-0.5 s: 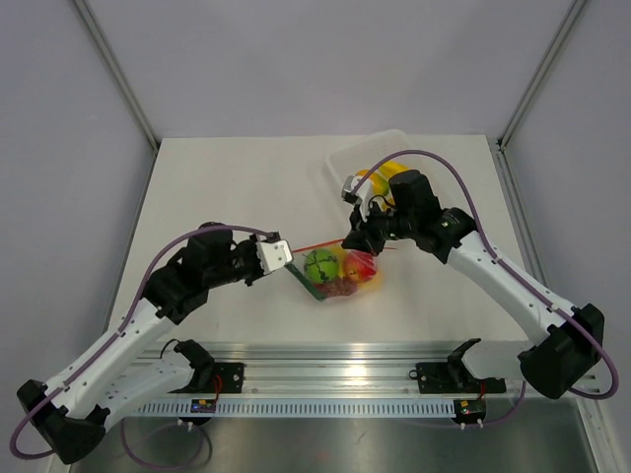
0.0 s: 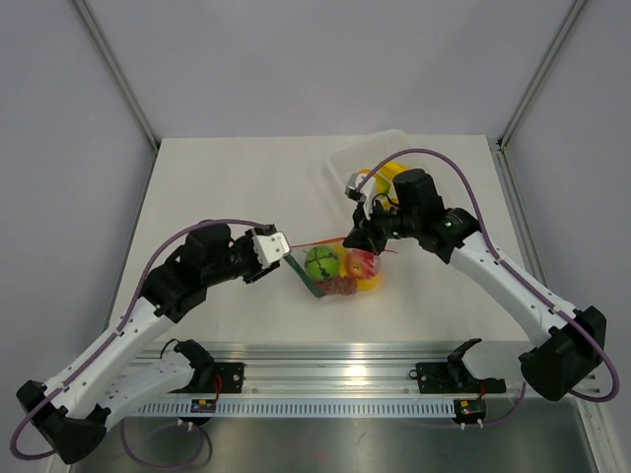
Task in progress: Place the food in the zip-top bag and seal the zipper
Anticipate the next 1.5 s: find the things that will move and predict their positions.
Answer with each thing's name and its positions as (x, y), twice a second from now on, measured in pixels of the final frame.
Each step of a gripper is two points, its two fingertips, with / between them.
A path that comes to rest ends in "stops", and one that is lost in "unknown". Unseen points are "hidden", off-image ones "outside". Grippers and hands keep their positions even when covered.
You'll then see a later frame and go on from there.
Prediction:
zip-top bag of toy food: (336, 267) (310, 241) (267, 230) (269, 252)
robot's left gripper: (273, 244)/(280, 259) (205, 171)/(246, 187) (185, 177)/(230, 181) (198, 199)/(239, 199)
robot's right gripper: (344, 242)/(344, 242) (317, 214)/(317, 214) (279, 211)/(302, 186) (376, 203)/(415, 198)

